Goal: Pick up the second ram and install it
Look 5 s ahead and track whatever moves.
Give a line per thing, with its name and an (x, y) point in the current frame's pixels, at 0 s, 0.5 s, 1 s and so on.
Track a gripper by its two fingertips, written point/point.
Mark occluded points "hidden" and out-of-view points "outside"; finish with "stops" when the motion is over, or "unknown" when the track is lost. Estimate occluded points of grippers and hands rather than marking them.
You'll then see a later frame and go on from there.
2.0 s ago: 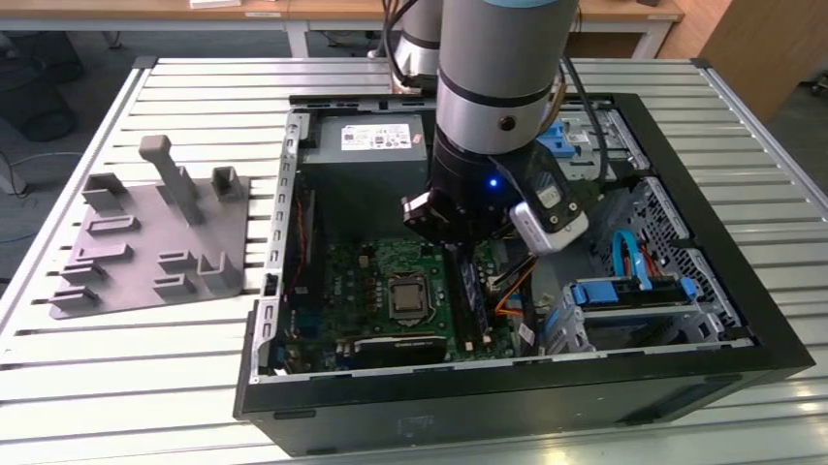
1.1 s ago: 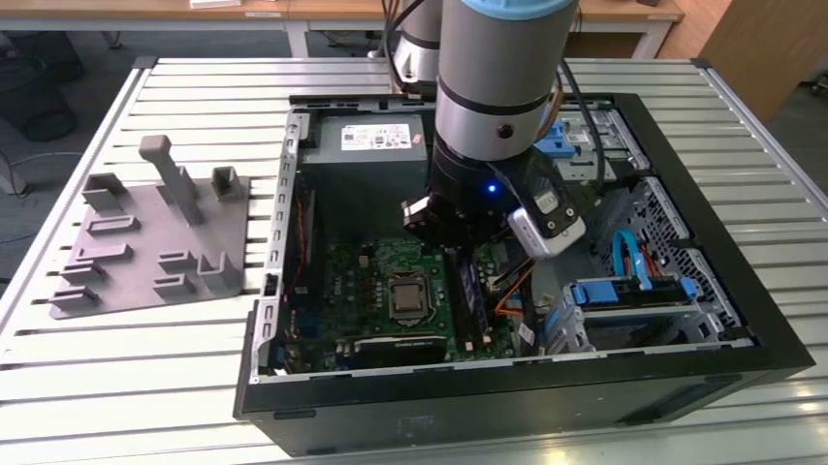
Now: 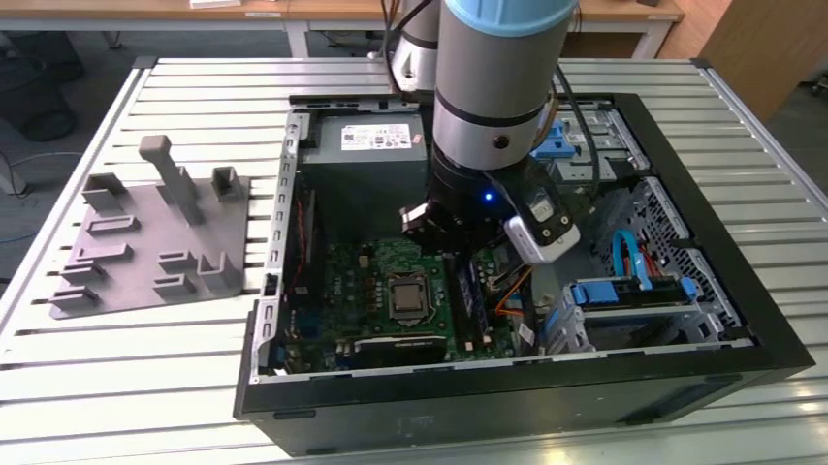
gripper: (462, 269)/(459, 269) (460, 273)/(456, 273) (458, 276)/(454, 277) (457, 279)/(454, 279) (457, 281)/(454, 281) (457, 284)/(454, 284) (457, 286)/(453, 287) (458, 287)/(454, 287) stops

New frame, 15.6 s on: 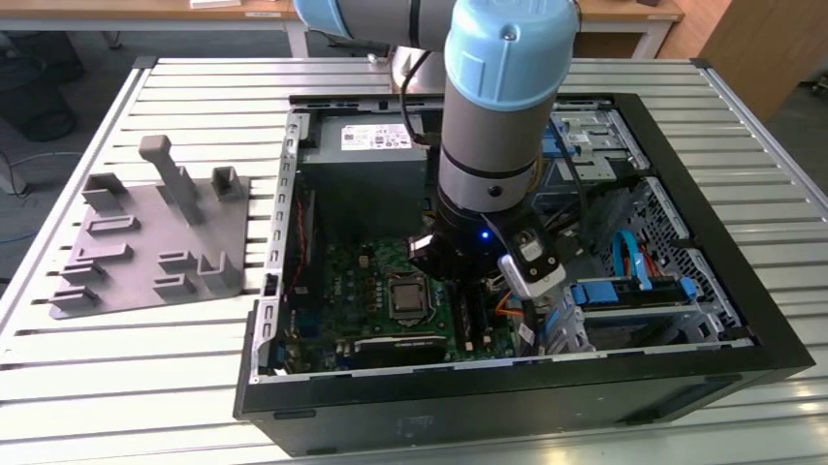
gripper: (466, 292)/(462, 292) (469, 292)/(460, 292) (472, 289)/(458, 290) (474, 278)/(460, 279) (470, 267)/(469, 267) (471, 260)/(471, 260) (471, 260)/(471, 260) (471, 260)/(471, 260) (471, 260)/(471, 260) (470, 260)/(470, 260) (467, 254)/(467, 254)

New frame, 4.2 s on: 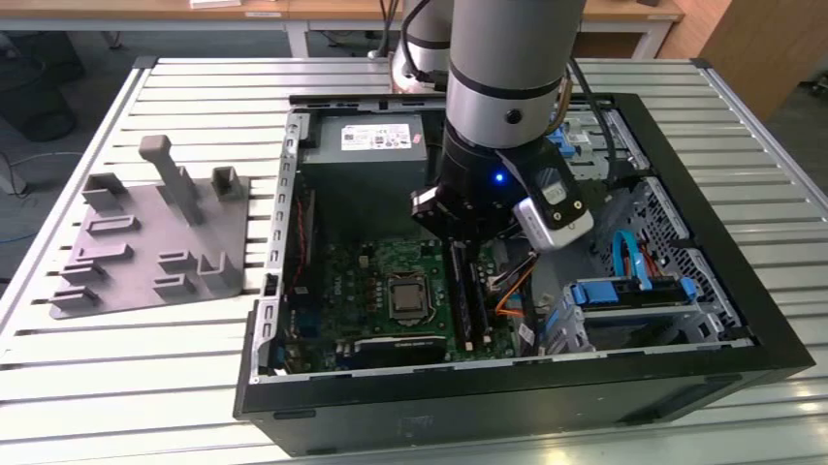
gripper: (471, 260)/(471, 260) (469, 258)/(469, 258) (466, 249)/(466, 249) (463, 241)/(463, 241) (462, 245)/(462, 245) (461, 249)/(461, 249) (460, 253)/(460, 253) (460, 255)/(460, 255) (461, 248)/(461, 248) (463, 257)/(463, 257) (465, 274)/(465, 274)

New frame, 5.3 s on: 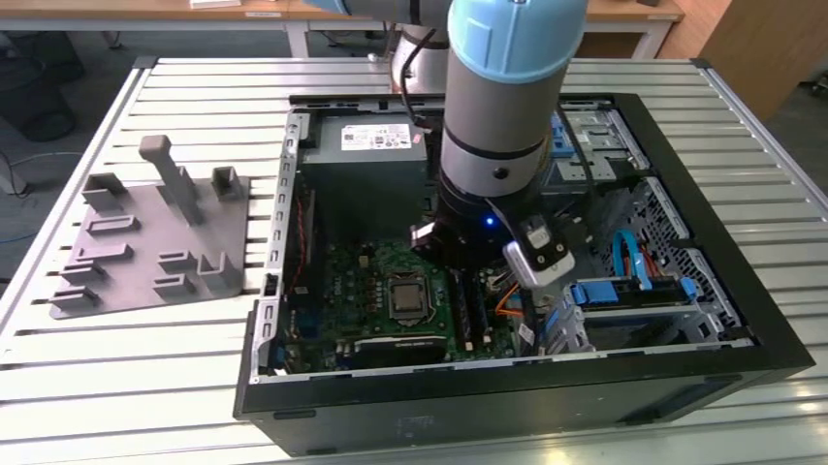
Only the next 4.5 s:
gripper: (467, 285)/(467, 285) (468, 299)/(468, 299) (469, 307)/(469, 307) (470, 315)/(469, 315) (470, 321)/(470, 321) (470, 321)/(470, 321) (473, 314)/(473, 314) (471, 301)/(471, 301) (468, 283)/(468, 283) (467, 273)/(467, 273)

